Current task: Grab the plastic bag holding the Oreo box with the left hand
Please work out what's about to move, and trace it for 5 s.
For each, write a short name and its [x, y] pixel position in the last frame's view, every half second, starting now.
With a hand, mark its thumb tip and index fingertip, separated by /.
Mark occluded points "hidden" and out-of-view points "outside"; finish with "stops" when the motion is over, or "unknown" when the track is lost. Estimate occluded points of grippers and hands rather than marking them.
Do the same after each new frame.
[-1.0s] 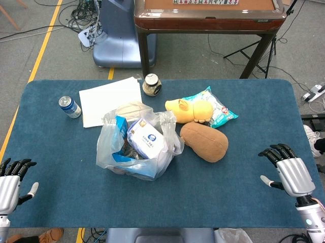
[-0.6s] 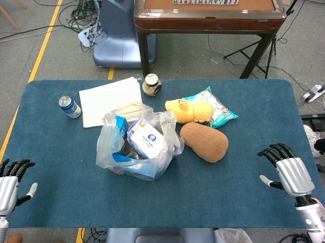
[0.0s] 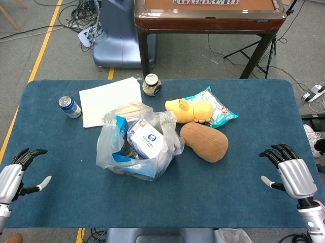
translucent plastic bag of groceries: [139, 143] [139, 143] [139, 143] [141, 142] [142, 141] [143, 141] [144, 142] [149, 144] [153, 146] [154, 147] [138, 135]
left robot hand: [50, 177]/[47, 151] [70, 155]/[82, 136] [94, 143]/[120, 137] [117, 136]/[144, 141] [126, 123]/[156, 131] [140, 116]/[166, 127] [152, 114]/[178, 127] [160, 119]/[185, 130] [160, 129]/[168, 134] [142, 116]/[139, 126] [125, 102]/[122, 116]
right robot hand: [262, 177]/[259, 155] [262, 177]/[259, 155] [264, 177]/[262, 155] [266, 178]/[264, 156] [268, 178]/[267, 156] [268, 177]/[267, 155] [268, 177]/[266, 155] [268, 177]/[266, 155] [268, 177]/[267, 155] [266, 177]/[265, 155] [266, 177]/[264, 155]

